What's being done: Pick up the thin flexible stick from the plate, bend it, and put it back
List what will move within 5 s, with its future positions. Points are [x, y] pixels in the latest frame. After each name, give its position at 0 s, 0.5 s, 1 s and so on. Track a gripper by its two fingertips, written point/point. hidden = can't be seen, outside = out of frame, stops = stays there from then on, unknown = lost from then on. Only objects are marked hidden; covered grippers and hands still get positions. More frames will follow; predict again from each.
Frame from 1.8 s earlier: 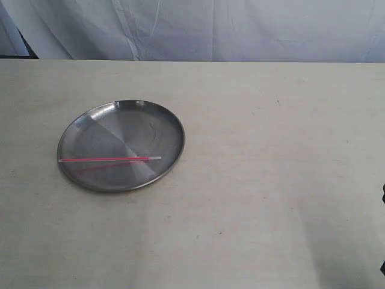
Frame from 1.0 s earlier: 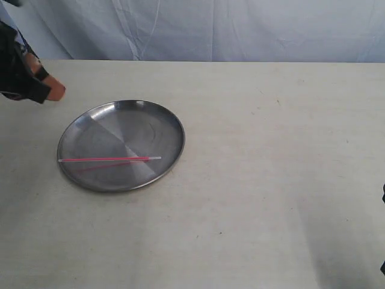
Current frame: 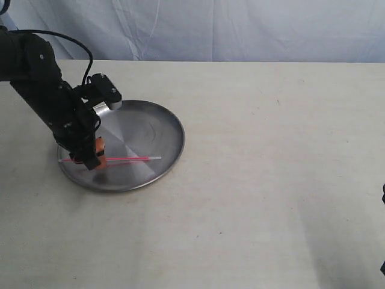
thin pink flexible stick: [109, 159] [109, 159] [109, 159] [107, 152] [123, 127] [178, 122] [219, 120] [225, 114] [223, 114] [224, 118] [227, 119]
robot's left gripper: [95, 147]/[106, 167] [87, 152]/[98, 172] [83, 158]/[95, 176] [88, 168]/[89, 169] [104, 144]/[105, 146] [159, 152]/[160, 153] [199, 163]/[200, 165] [205, 159]/[206, 161] [205, 159]/[206, 161] [206, 164]/[207, 165] [211, 162]/[211, 164]
robot's right gripper: outside outside outside outside outside outside outside [246, 81]/[266, 97] [222, 57]/[229, 62] [230, 69]/[231, 70] [231, 75]/[232, 76]

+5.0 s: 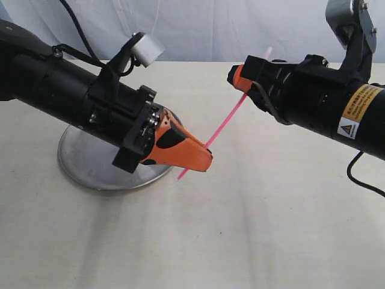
thin pink flexible stick: [227, 119] [228, 127] [230, 128] [229, 126] [227, 121] [231, 118] [196, 165] [210, 180] [229, 171] [222, 137] [221, 131]
robot's left gripper: [211, 162]/[211, 164] [215, 161]/[215, 163] [220, 160]/[220, 163] [227, 146]/[227, 149] [232, 131]/[232, 134] [231, 111]/[232, 113] [225, 93]/[226, 94] [211, 96]/[211, 97] [172, 115]/[178, 119] [194, 158]/[201, 181] [208, 163]/[210, 168]
robot's right gripper: [231, 75]/[232, 76] [227, 83]/[228, 83] [224, 98]/[225, 98] [223, 101]/[224, 101] [216, 115]/[217, 115] [215, 119]/[216, 119] [208, 121]/[209, 121] [193, 132]/[194, 132] [233, 130]/[234, 130] [221, 90]/[222, 91] [218, 87]/[219, 87]

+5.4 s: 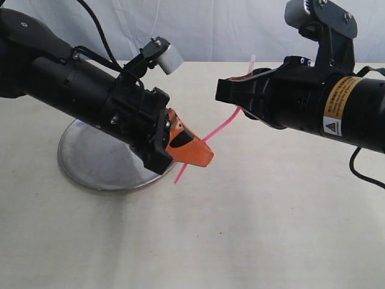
thin pink flexible stick: [220, 127] [223, 125] [224, 125] [224, 122] [223, 119] [223, 116] [222, 117] [221, 118] [219, 125] stops
robot's left gripper: [210, 156]/[211, 158] [213, 147]/[214, 148] [217, 137]/[218, 139] [220, 131]/[221, 132] [223, 125]/[223, 126] [221, 117]/[222, 118] [219, 118]/[221, 119] [219, 119]/[220, 119] [217, 128]/[218, 128] [219, 127]/[220, 128] [221, 128]/[222, 129]
robot's right gripper: [222, 90]/[223, 90] [230, 94]/[231, 94] [237, 100]/[238, 100] [237, 113]/[238, 113] [237, 114]/[239, 114] [230, 118]/[231, 118] [227, 122]/[228, 122] [226, 123]/[228, 122] [220, 137]/[221, 136] stops

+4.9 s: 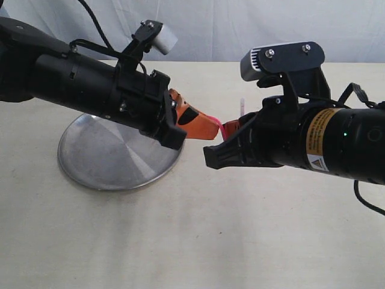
thin pink flexible stick: [220, 126] [220, 126] [213, 137] [204, 150] [201, 147] [196, 138] [191, 128] [190, 129] [189, 133] [171, 116] [130, 113]
robot's left gripper: [221, 128]/[222, 129] [220, 128]/[221, 129] [217, 138]/[217, 140] [204, 155]/[204, 156] [201, 152]/[202, 153] [204, 140]/[205, 141] [196, 130]/[200, 134] [156, 133]/[178, 151] [140, 117]/[155, 125] [45, 70]/[45, 70] outside
robot's right gripper: [220, 137]/[221, 137] [218, 137]/[219, 137] [213, 149]/[214, 148] [202, 162]/[203, 161] [201, 162]/[202, 162] [205, 141]/[206, 141] [190, 124]/[191, 123] [196, 127]/[197, 126] [199, 129]/[201, 128] [161, 84]/[162, 84] [123, 92]/[127, 92]

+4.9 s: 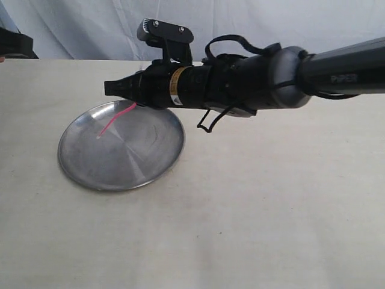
thin pink flexible stick: [134, 105] [115, 145] stops
robot's right gripper: [127, 89]/[127, 89] [116, 94]/[141, 95] [197, 49]/[197, 49] [256, 55]/[256, 55] [285, 89]/[285, 89] outside outside outside outside stops

